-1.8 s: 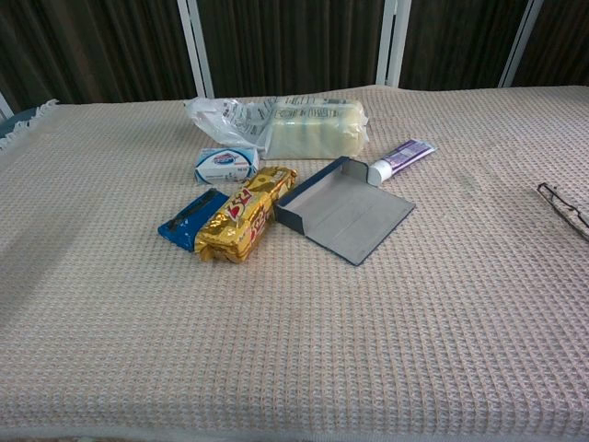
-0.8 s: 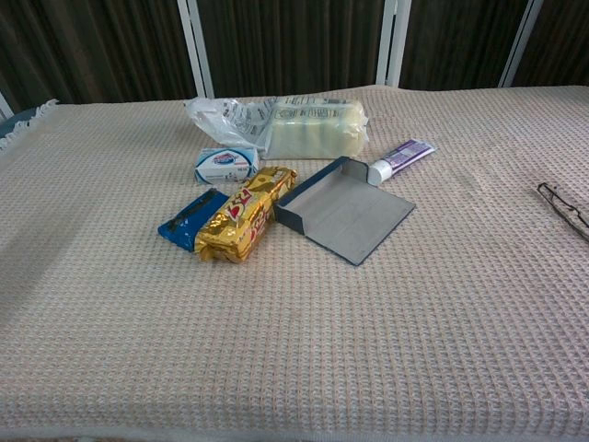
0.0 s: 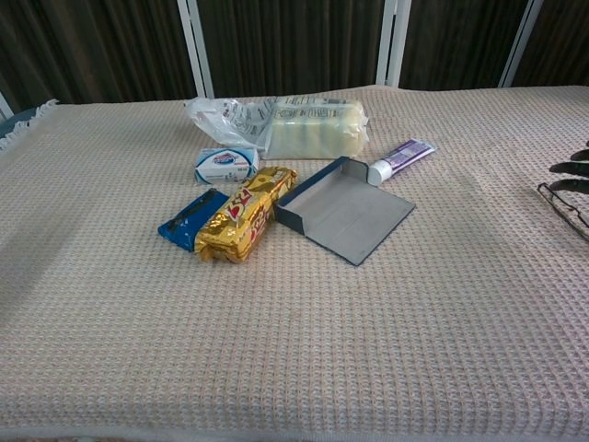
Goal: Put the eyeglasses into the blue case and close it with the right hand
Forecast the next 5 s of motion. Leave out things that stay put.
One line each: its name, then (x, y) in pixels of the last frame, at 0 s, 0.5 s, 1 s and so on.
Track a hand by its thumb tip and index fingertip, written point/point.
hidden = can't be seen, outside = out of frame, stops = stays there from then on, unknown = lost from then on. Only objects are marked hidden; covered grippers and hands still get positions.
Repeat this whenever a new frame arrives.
thin-framed eyeglasses: (569, 214) (569, 214) (570, 216) (569, 215) (557, 203) (550, 196) (551, 197) (559, 201) (566, 205) (567, 202) (539, 196)
right robot hand: (587, 228)/(549, 187) (587, 239)/(530, 199) (587, 243)/(516, 201) (575, 242)/(489, 198) (549, 227)/(466, 181) (568, 214)/(488, 171) (587, 220)/(523, 181) (580, 220)/(543, 193) (572, 211)/(556, 197) (571, 203)/(562, 195) (546, 194)/(540, 190)

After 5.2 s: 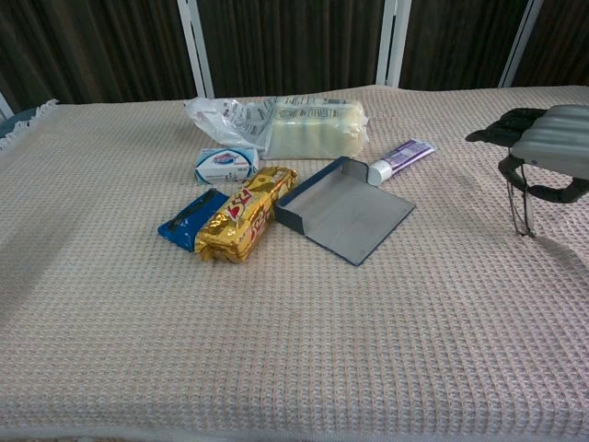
thin-framed eyeglasses: (520, 193) (431, 179) (361, 198) (339, 194) (342, 204) (341, 205) (342, 205) (342, 207) stops
blue glasses case: (341, 208) (341, 208) (341, 208) (341, 208) (341, 208) (341, 208) (341, 209) (345, 212) (356, 220) (358, 222) (360, 223)
right robot hand: (530, 190)/(525, 188) (435, 170)/(430, 168) (366, 191)/(361, 188) (345, 187)/(341, 183) (342, 193)/(328, 182) (364, 202)/(316, 156) (360, 211)/(314, 166) (351, 213)/(314, 180) (338, 209)/(321, 187) (343, 213)/(317, 186) (380, 203)/(342, 168)

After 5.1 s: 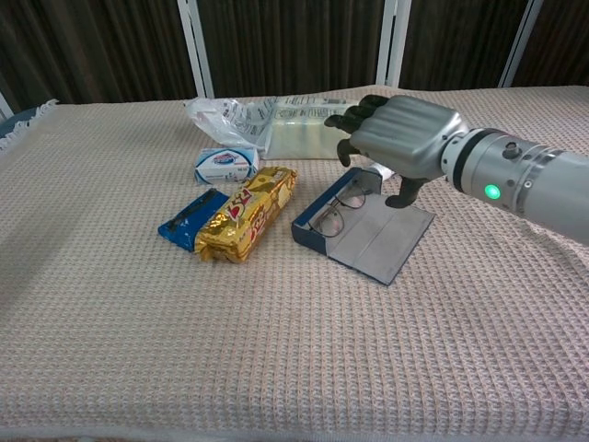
thin-framed eyeglasses: (339, 209) (339, 209) (337, 208) (334, 207) (333, 206) (329, 205) (318, 202) (310, 201) (308, 201) (325, 204) (384, 238)
blue glasses case: (360, 224) (360, 224) (359, 224) (355, 222) (354, 222) (350, 220) (338, 214) (325, 209) (318, 208) (339, 211) (400, 246)
right robot hand: (387, 202)/(347, 165) (430, 240)/(397, 209) (419, 243)/(399, 230) (416, 243)/(392, 226) (413, 241)/(391, 223) (409, 238)/(390, 222) (396, 228)/(380, 214) (379, 215)/(367, 205) (362, 211)/(358, 203) (386, 221)/(381, 212) (453, 260)/(448, 250)

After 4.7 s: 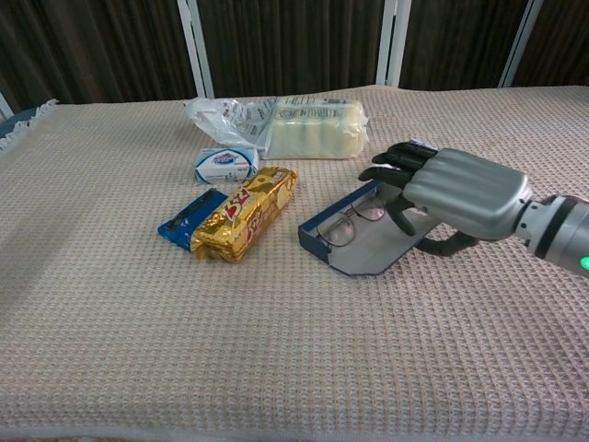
thin-framed eyeglasses: (352, 218) (405, 251) (385, 239) (374, 231) (373, 227) (371, 226) (369, 226) (369, 226) (368, 225) (368, 226) (375, 226)
blue glasses case: (367, 227) (422, 259) (397, 244) (380, 232) (376, 226) (371, 224) (369, 224) (369, 224) (368, 223) (368, 224) (375, 224)
right robot hand: (417, 243)/(411, 233) (477, 272)/(472, 261) (440, 242)/(438, 232) (413, 222)/(413, 212) (396, 213)/(392, 198) (380, 203)/(366, 191) (375, 198)/(343, 174) (397, 215)/(358, 187) (400, 224)/(363, 199) (399, 230)/(363, 204) (415, 203)/(365, 153)

